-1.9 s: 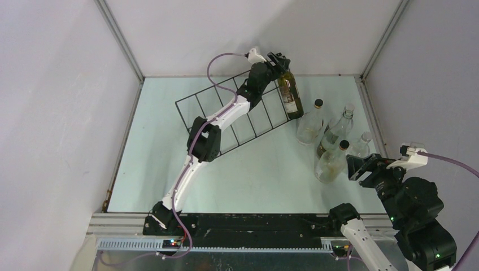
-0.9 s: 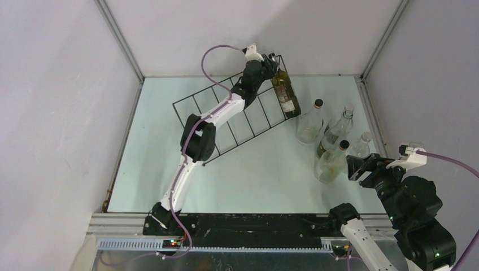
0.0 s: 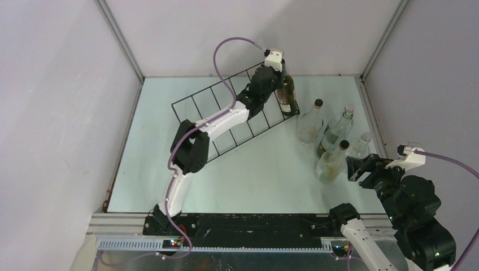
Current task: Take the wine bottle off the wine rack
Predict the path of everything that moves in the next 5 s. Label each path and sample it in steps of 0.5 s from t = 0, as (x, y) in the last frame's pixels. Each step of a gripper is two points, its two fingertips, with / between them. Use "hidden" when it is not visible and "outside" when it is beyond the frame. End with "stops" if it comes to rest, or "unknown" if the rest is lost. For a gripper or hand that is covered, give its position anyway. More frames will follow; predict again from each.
robot's left gripper: (279, 69)/(283, 70) (279, 61)/(279, 61) (277, 66)/(277, 66) (276, 66)/(277, 66) (267, 68)/(284, 71) (268, 71)/(288, 75) (276, 67)/(295, 73) (279, 66)/(296, 72) (279, 62)/(293, 66) (287, 62)/(293, 64) (288, 62)/(293, 65)

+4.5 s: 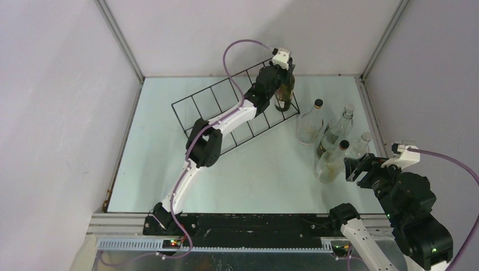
dark green wine bottle: (285, 88) (285, 88) (287, 87) (289, 84) (281, 96) (269, 127) (258, 156) (250, 163) stops
robot's left gripper: (287, 62)/(293, 64) (288, 63)/(293, 65) (291, 62)/(296, 64) (294, 54)/(300, 57) (290, 66)/(296, 70) (280, 102)/(285, 106) (263, 135)/(268, 139) (247, 137)/(258, 144) (241, 129)/(262, 142) (200, 102)/(224, 106) (156, 138)/(179, 132)
robot's right gripper: (345, 155)/(364, 158) (345, 155)/(364, 157) (344, 155)/(363, 158) (344, 155)/(363, 158) (345, 154)/(364, 157) (341, 149)/(360, 147) (324, 147)/(341, 141) (317, 142)/(331, 135) (315, 136)/(331, 130) (293, 138)/(308, 128) (249, 142)/(268, 132)

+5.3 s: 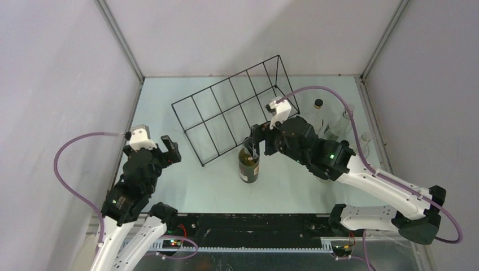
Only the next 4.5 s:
dark green wine bottle: (249, 163) (249, 163) (252, 161) (277, 155) (304, 149) (310, 143) stops
robot's right gripper: (243, 142)/(263, 133) (238, 147)/(252, 140) (245, 144)/(251, 141) (273, 135)/(280, 133) (305, 128)/(313, 128) (311, 120)/(318, 120) (312, 118)/(323, 117) (312, 113)/(334, 113) (315, 103)/(342, 100) (321, 127)/(347, 122)

